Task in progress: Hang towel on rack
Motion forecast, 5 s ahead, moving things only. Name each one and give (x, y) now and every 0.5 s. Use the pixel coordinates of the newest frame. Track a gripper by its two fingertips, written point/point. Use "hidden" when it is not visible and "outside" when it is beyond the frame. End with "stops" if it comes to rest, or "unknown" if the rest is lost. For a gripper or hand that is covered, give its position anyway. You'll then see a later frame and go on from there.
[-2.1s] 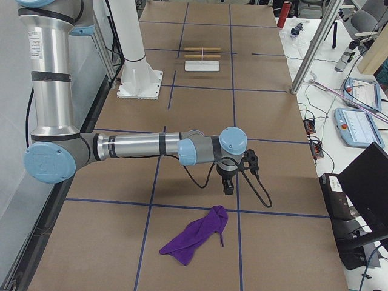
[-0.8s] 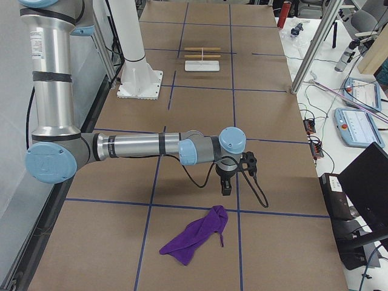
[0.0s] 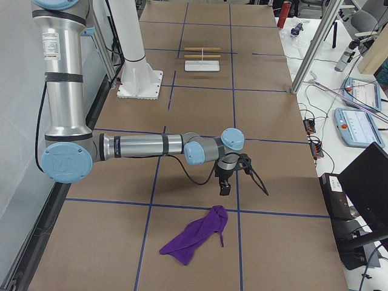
purple towel: (197, 234) (197, 234) (197, 234) (198, 233) (204, 198) (211, 161) (217, 123) (212, 97) (206, 77) (204, 69) (203, 68)
robot's left gripper: outside/(225, 1) outside/(225, 1) outside/(225, 1) outside/(225, 1) outside/(225, 1) outside (230, 2)/(230, 4) (227, 16)/(229, 16) (221, 29)/(227, 28) (216, 41)/(223, 40) (212, 47)/(220, 47)
robot's right gripper: (217, 177)/(222, 193) (216, 196)/(221, 213) (215, 203)/(218, 216) (218, 205)/(218, 205) (221, 186)/(221, 186) (224, 146)/(224, 146) (223, 98)/(223, 98) (216, 65)/(216, 65) (210, 48)/(210, 48) (207, 40)/(207, 40) (204, 36)/(204, 36)

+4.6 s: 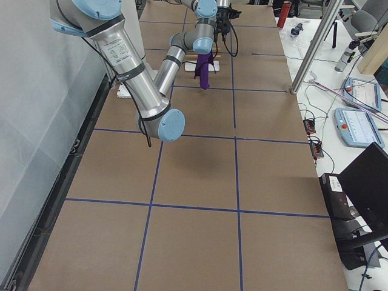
robot's left gripper: (215, 42)/(223, 42) (211, 48)/(219, 48) (208, 51)/(216, 52) (208, 55)/(215, 55) (209, 58)/(212, 58) (210, 57)/(210, 57) (207, 54)/(210, 55) (203, 50)/(212, 51) (203, 50)/(212, 51) (203, 50)/(211, 50) (205, 51)/(208, 51)

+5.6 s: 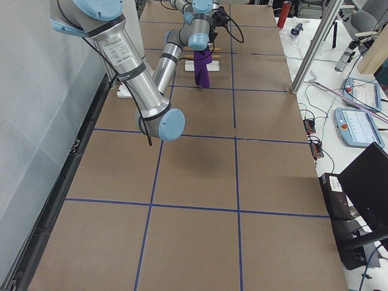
purple towel: (202, 67) (205, 60) (209, 54) (213, 48) hidden hidden hidden hidden (210, 58) stops
robot's left gripper: (206, 51)/(207, 51) (205, 49)/(205, 49) (209, 38)/(209, 38) (212, 31)/(212, 31) (213, 33)/(214, 33) (212, 32)/(216, 33) (216, 27)/(215, 29) (221, 8)/(217, 12) outside outside outside
robot's right gripper: (205, 36)/(206, 39) (200, 44)/(203, 59) (207, 60)/(208, 77) (211, 66)/(212, 83) (212, 68)/(212, 84) (216, 78)/(215, 94) (222, 116)/(223, 133) (225, 164)/(230, 183) (213, 183)/(217, 203) (209, 186)/(212, 207) (208, 187)/(211, 208)

